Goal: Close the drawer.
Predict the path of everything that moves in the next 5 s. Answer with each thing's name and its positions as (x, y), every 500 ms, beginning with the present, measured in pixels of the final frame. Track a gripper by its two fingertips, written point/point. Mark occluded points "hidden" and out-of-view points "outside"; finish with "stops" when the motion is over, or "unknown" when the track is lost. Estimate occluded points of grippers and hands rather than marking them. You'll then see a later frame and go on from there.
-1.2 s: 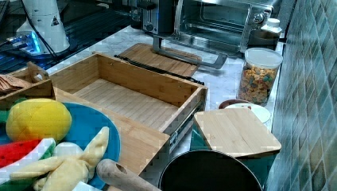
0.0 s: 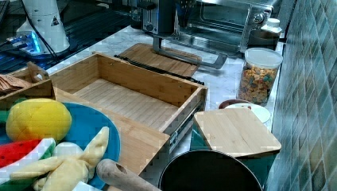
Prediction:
wooden drawer with black handle: (130, 97) (130, 97) (130, 97) (129, 97) (128, 98) (112, 110) (96, 122) (80, 134) (77, 136) stops
black robot gripper: (182, 26)/(185, 27) (175, 43)/(179, 43) (169, 59)/(173, 60) (164, 72)/(168, 73) (162, 73)/(166, 74) (147, 84)/(151, 86) (131, 95)/(135, 97) (116, 106)/(120, 108) (113, 109)/(117, 110) stops

